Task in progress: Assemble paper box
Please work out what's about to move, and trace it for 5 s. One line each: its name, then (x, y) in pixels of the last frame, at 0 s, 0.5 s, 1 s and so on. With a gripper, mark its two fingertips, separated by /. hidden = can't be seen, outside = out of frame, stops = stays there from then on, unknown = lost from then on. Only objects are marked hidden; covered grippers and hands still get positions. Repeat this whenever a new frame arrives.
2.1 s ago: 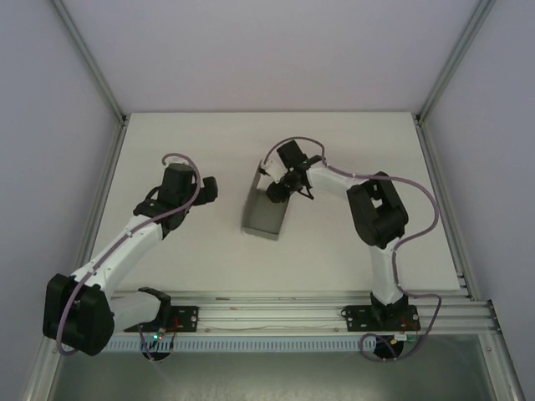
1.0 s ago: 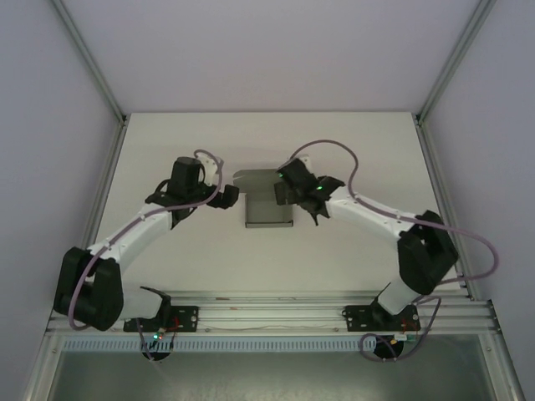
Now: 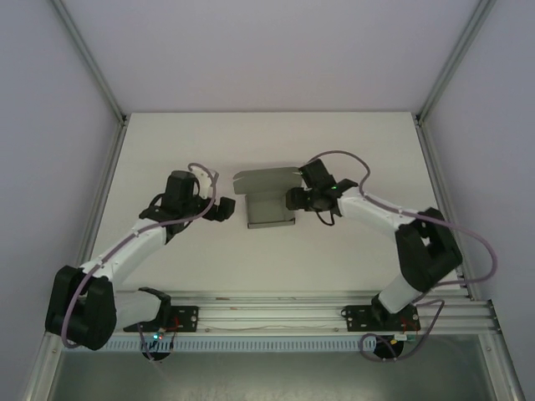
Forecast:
gray paper box: (269, 196) (272, 193) (278, 187) (279, 188) (278, 193) (278, 193) (278, 192) (276, 189) (273, 185) (273, 182) (273, 179)
robot's left gripper: (208, 190)/(233, 201) (204, 190)/(230, 199) (202, 191)/(229, 197) (201, 190)/(228, 197) (204, 186)/(231, 192) (223, 175)/(246, 188) (246, 171)/(254, 183) (254, 179)/(255, 180) (253, 168)/(254, 168) (257, 167)/(258, 167) (257, 164)/(258, 164)
robot's right gripper: (286, 203)/(303, 199) (285, 211)/(292, 210) (293, 207)/(293, 207) (298, 208)/(299, 208) (284, 202)/(302, 196) (297, 183)/(321, 168) (295, 178)/(301, 157) (300, 176)/(300, 175) (295, 172)/(295, 171) (288, 163)/(289, 163) (287, 167)/(287, 167)

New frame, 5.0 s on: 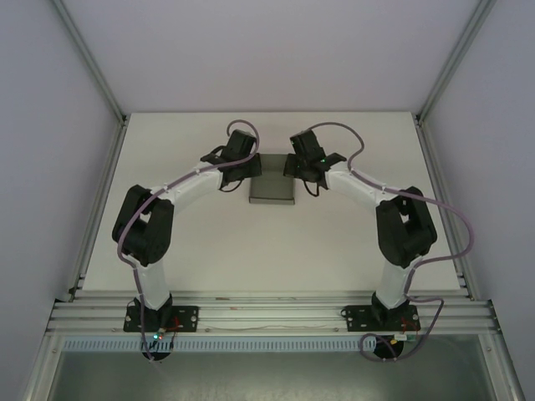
gray paper box: (273, 179) (272, 185) (269, 194) (268, 196) (268, 194) (272, 192) (276, 189) (276, 188) (274, 187) (273, 186) (273, 179)
robot's left gripper: (257, 164)/(258, 164) (256, 177)/(259, 177) (252, 185)/(271, 186) (234, 175)/(263, 175) (242, 183)/(262, 176) (248, 188)/(264, 183) (252, 188)/(264, 185) (256, 185)/(262, 184) (252, 187)/(255, 186) (252, 188)/(255, 186) (243, 177)/(259, 176)
robot's right gripper: (287, 166)/(287, 166) (287, 180)/(287, 180) (287, 188)/(287, 188) (284, 190)/(285, 190) (284, 191)/(284, 191) (281, 213)/(293, 204) (289, 206)/(313, 193) (294, 184)/(315, 188) (283, 183)/(300, 189) (278, 178)/(287, 184) (280, 172)/(284, 176)

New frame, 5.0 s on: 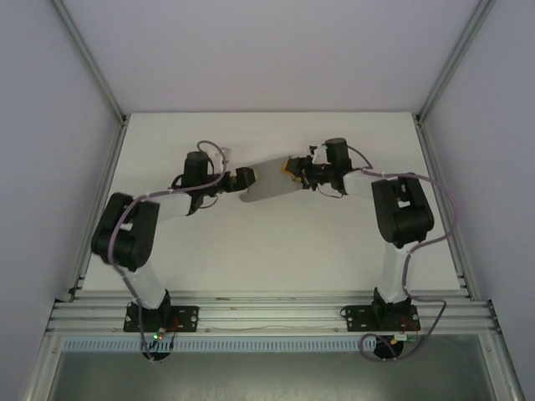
gray paper box: (273, 179) (279, 189) (280, 187) (281, 186) (279, 189) (270, 212) (270, 210) (271, 209) (272, 208) (271, 205) (270, 203)
robot's left gripper: (243, 176)/(259, 175) (260, 176)/(270, 207) (259, 178)/(265, 207) (260, 181)/(264, 196) (259, 187)/(261, 200) (254, 211)/(255, 222) (255, 208)/(257, 219) (256, 207)/(257, 218) (257, 204)/(260, 215) (258, 202)/(261, 213) (255, 188)/(265, 213)
robot's right gripper: (280, 172)/(284, 176) (285, 176)/(292, 186) (287, 176)/(292, 186) (287, 174)/(292, 187) (318, 158)/(339, 175) (314, 180)/(338, 164) (289, 203)/(296, 187) (287, 195)/(288, 192) (288, 191)/(288, 191) stops

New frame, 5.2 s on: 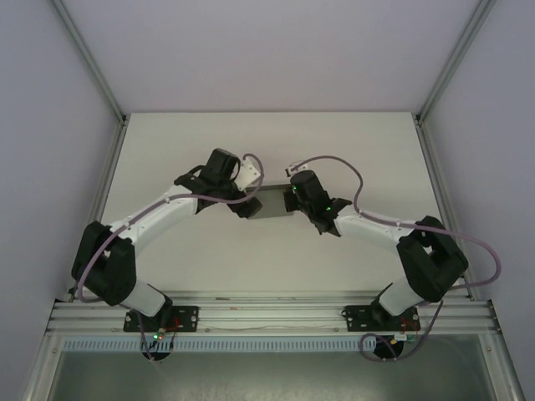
gray paper box: (270, 201) (269, 200) (267, 200) (266, 202) (265, 204) (264, 205) (264, 207) (264, 211) (265, 214) (266, 216) (268, 219)
robot's left gripper: (242, 179)/(259, 203) (234, 180)/(247, 192) (242, 179)/(249, 188) (245, 186)/(245, 186) (243, 193)/(244, 193) (244, 193)/(245, 193) (246, 197)/(247, 197) (244, 205)/(244, 205) (241, 205)/(241, 205) (242, 207)/(243, 207) (234, 211)/(251, 216)
robot's right gripper: (286, 189)/(286, 189) (285, 189)/(285, 189) (284, 188)/(284, 188) (284, 189)/(284, 189) (283, 194)/(283, 194) (283, 195)/(283, 195) (285, 197)/(285, 197) (283, 200)/(287, 198) (276, 205)/(296, 195) (276, 193)/(296, 185) (278, 202)/(297, 196)

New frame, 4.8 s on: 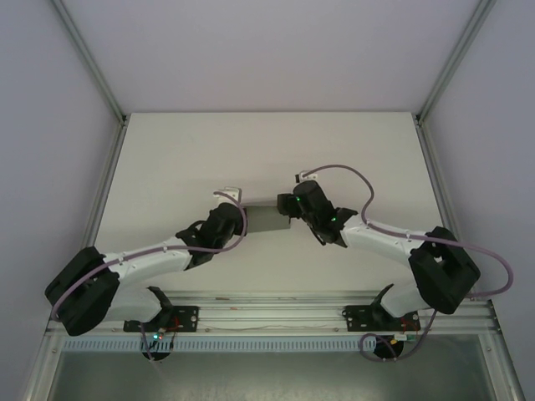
gray paper box: (267, 216) (270, 223) (270, 223) (270, 223) (271, 221) (274, 219) (273, 220) (272, 221) (273, 214) (275, 203) (278, 199)
robot's left gripper: (242, 207)/(246, 208) (227, 214)/(254, 226) (234, 199)/(262, 207) (241, 216)/(257, 221) (253, 216)/(256, 217) (246, 210)/(262, 216) (234, 186)/(262, 194) (192, 183)/(221, 179) (186, 190)/(215, 186) (181, 192)/(210, 187) (178, 192)/(208, 186)
robot's right gripper: (278, 201)/(297, 195) (278, 202)/(297, 196) (278, 201)/(294, 197) (278, 202)/(291, 199) (285, 202)/(288, 201) (286, 198)/(289, 197) (278, 194)/(296, 188) (271, 217)/(271, 185) (277, 231)/(265, 210) (270, 216)/(264, 203) (270, 192)/(268, 181)

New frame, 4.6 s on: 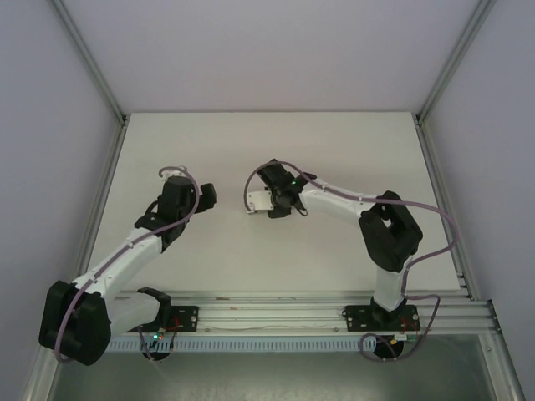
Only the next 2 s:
robot's left gripper: (180, 192)/(209, 187) (178, 192)/(208, 186) (177, 191)/(207, 187) (142, 190)/(171, 179) (151, 185)/(180, 180)
robot's right gripper: (268, 210)/(264, 199) (272, 196)/(269, 182) (277, 231)/(271, 201) (342, 177)/(372, 167) (360, 190)/(389, 192)

